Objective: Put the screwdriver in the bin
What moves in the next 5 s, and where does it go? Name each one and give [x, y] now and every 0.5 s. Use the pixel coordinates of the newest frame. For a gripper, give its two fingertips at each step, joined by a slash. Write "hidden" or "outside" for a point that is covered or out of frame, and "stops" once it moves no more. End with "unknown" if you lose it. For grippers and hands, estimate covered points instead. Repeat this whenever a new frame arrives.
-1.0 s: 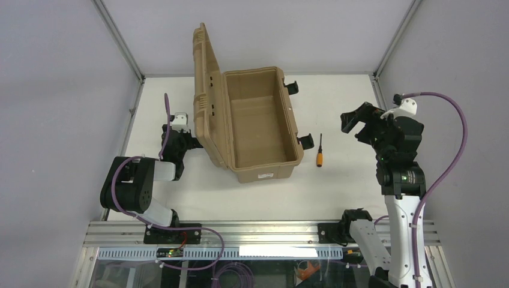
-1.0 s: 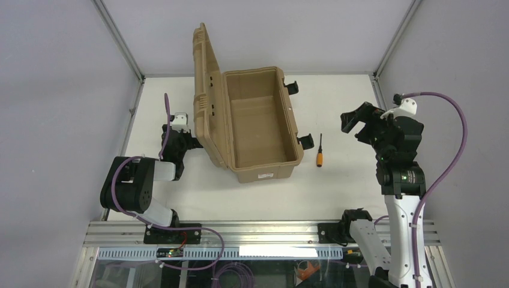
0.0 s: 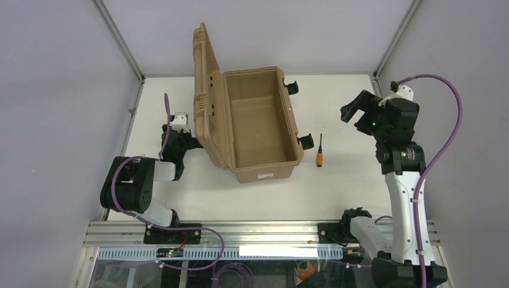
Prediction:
orange-handled screwdriver: [320, 150] [320, 150] [320, 150] [320, 150] [320, 150] [322, 150] [327, 149] [336, 134] [338, 114] [310, 101] [279, 104]
right gripper: [344, 120]/[358, 130] [335, 108]/[352, 117] [323, 125]/[346, 136] [313, 142]/[334, 155] [313, 156]/[328, 161] [318, 157]/[325, 160] [321, 155]/[328, 158] [329, 140]/[337, 143] [332, 121]/[339, 124] [306, 109]/[314, 110] [276, 112]/[284, 112]

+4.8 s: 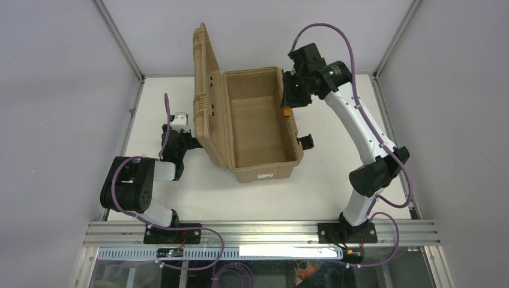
orange-handled screwdriver: [286, 99] [270, 110] [262, 122] [259, 132] stops
right gripper: [283, 106]/[291, 107] [268, 119]/[276, 118] [260, 129]/[268, 128] [257, 138]/[265, 137] [253, 142]/[266, 141] [248, 129]/[266, 127] [248, 106]/[269, 105] [281, 92]/[302, 92] [311, 103]/[328, 105] [320, 121]/[335, 125] [322, 138]/[336, 144]

